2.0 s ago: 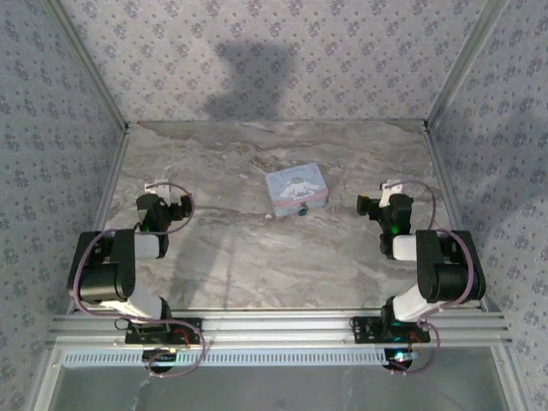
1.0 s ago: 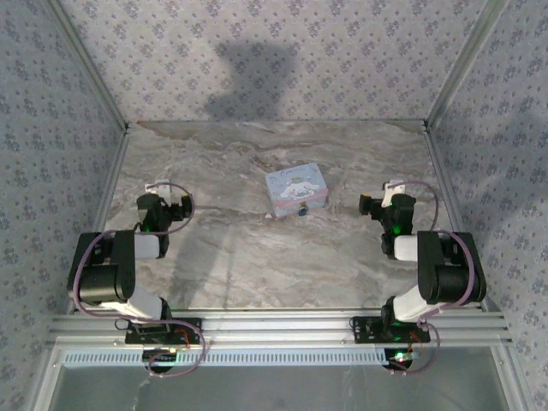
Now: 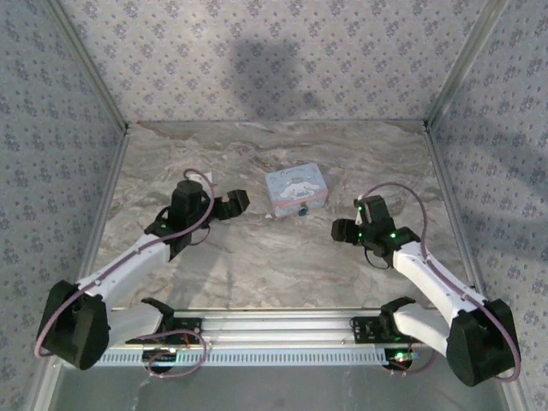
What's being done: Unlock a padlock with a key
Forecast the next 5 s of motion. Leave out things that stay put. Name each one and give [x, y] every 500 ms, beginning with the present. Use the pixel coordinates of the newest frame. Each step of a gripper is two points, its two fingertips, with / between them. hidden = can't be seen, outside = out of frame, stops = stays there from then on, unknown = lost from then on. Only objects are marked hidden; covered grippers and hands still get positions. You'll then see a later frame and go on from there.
robot's left gripper: [220, 197]/[244, 192] [233, 206]/[256, 201] [233, 205]/[256, 200] [233, 204]/[256, 198] [258, 196]/[273, 190] [288, 201]/[299, 198] [296, 199]/[300, 198] [294, 194]/[294, 194] [290, 196]/[290, 196] stops
robot's right gripper: [336, 226]/[355, 229] [331, 245]/[342, 245] [332, 245]/[337, 245] [335, 245]/[335, 245] [320, 216]/[320, 216] [306, 209]/[306, 209] [300, 210]/[300, 210] [309, 204]/[316, 206] [299, 208]/[306, 206] [284, 212]/[288, 209] [286, 211]/[286, 211]

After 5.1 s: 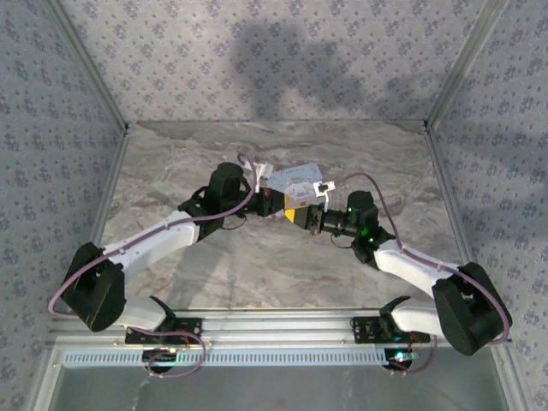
light blue cartoon tin box: [296, 189] [296, 189] [296, 189] [295, 189] [287, 186] [275, 184] stops
small blue padlock: hidden [302, 211] [302, 211] [299, 210] [286, 208] [265, 204] [265, 204] [265, 204] hidden hidden hidden
robot's left gripper: [288, 195]/[288, 195] [274, 190]/[288, 190] [286, 192]/[304, 194] [280, 197]/[299, 200] [258, 187]/[278, 190] [242, 174]/[263, 176] [232, 197]/[253, 200] [245, 206]/[262, 209] [253, 203]/[268, 206] [258, 202]/[271, 205] [262, 199]/[274, 202]
robot's right gripper: [286, 211]/[286, 211] [313, 206]/[313, 206] [349, 222]/[349, 222] [351, 224]/[351, 224] [347, 224]/[347, 224] [327, 218]/[327, 218] [297, 195]/[297, 195] [281, 180]/[281, 180] stops

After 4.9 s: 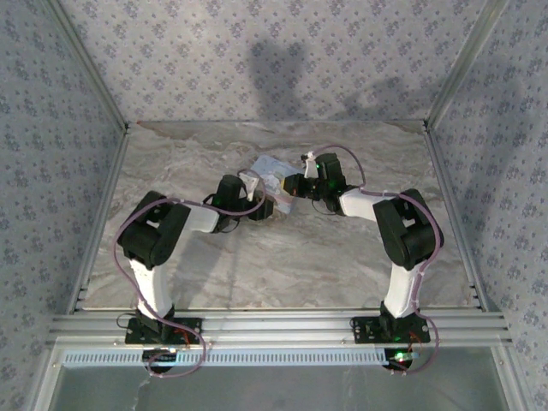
light blue cartoon tin box: [276, 183] [277, 183] [277, 183] [281, 190] [284, 196] [284, 196] [284, 196] [284, 196] stops
robot's left gripper: [262, 199]/[273, 202] [267, 201]/[274, 203] [268, 202]/[273, 203] [272, 206]/[276, 206] [275, 215]/[279, 214] [276, 219]/[281, 218] [278, 217]/[282, 215] [279, 218]/[282, 216] [279, 218]/[283, 216] [278, 216]/[282, 214] [279, 212]/[283, 210]
robot's right gripper: [281, 182]/[281, 182] [282, 182]/[282, 182] [283, 183]/[283, 183] [296, 190]/[296, 190] [298, 224]/[298, 224] [292, 229]/[292, 229] [289, 227]/[289, 227] [287, 226]/[287, 226] [286, 225]/[286, 225] [285, 222]/[285, 222] [283, 216]/[283, 216]

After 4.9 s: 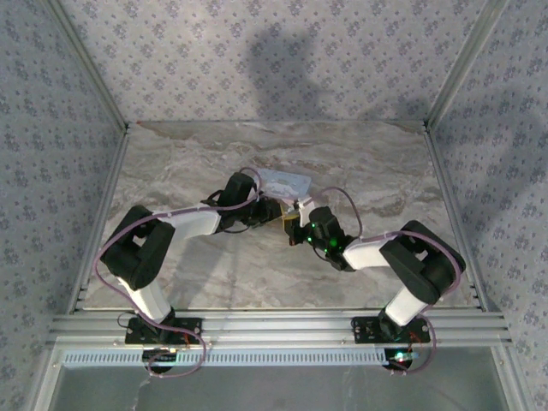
robot's left gripper: [278, 213]/[283, 211] [279, 210]/[283, 208] [277, 215]/[283, 212] [263, 222]/[275, 216] [254, 230]/[264, 220] [261, 227]/[268, 218] [265, 229]/[271, 221] [269, 227]/[272, 223] [271, 225]/[272, 223] [271, 223]/[272, 222] [272, 221]/[273, 221]
robot's right gripper: [283, 217]/[283, 217] [283, 214]/[283, 214] [282, 220]/[282, 220] [279, 228]/[279, 228] [276, 230]/[276, 230] [272, 231]/[272, 231] [270, 231]/[270, 231] [270, 231]/[270, 231] [276, 231]/[279, 232] [286, 225]/[299, 220] [284, 242]/[293, 226]

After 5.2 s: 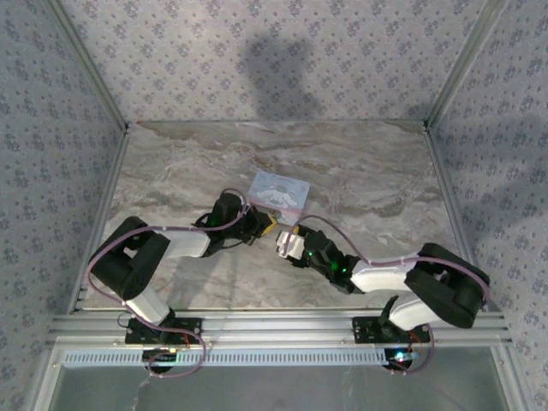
robot's left gripper: [273, 220]/[273, 220] [274, 220]/[274, 220] [274, 220]/[274, 220] [273, 219]/[273, 219] [274, 219]/[274, 219] [274, 219]/[275, 219] [277, 216]/[277, 216] [270, 222]/[277, 212] [239, 213]/[252, 200] [236, 195]/[252, 184] [251, 202]/[263, 194]
robot's right gripper: [284, 242]/[291, 228] [275, 232]/[282, 221] [274, 227]/[277, 221] [276, 223]/[276, 222] [276, 224]/[277, 223] [277, 223]/[277, 223] [281, 220]/[281, 220] [288, 221]/[288, 221] [287, 226]/[287, 226] [283, 231]/[283, 231] [284, 232]/[284, 232]

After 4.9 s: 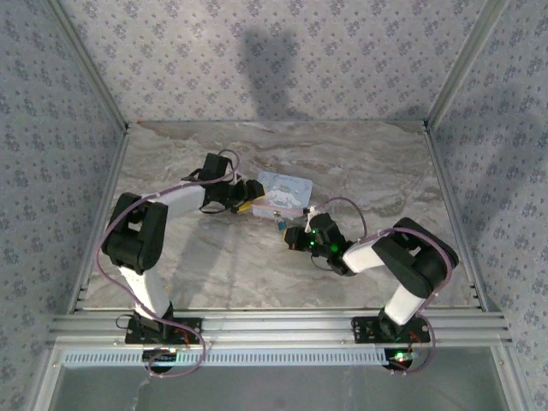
light blue cartoon tin box: [282, 196] [283, 196] [283, 196] [278, 197] [272, 197] stops
robot's left gripper: [251, 201]/[264, 193] [253, 202]/[263, 195] [252, 202]/[262, 196] [250, 208]/[260, 202] [249, 212]/[259, 205] stops
robot's right gripper: [284, 231]/[284, 231] [286, 231]/[286, 231] [290, 221]/[296, 222] [288, 205]/[296, 205] [288, 209]/[297, 208] [280, 215]/[289, 214] [277, 217]/[284, 217] [277, 217]/[282, 217] [280, 218]/[280, 218] [282, 218]/[282, 218] [284, 216]/[284, 216]

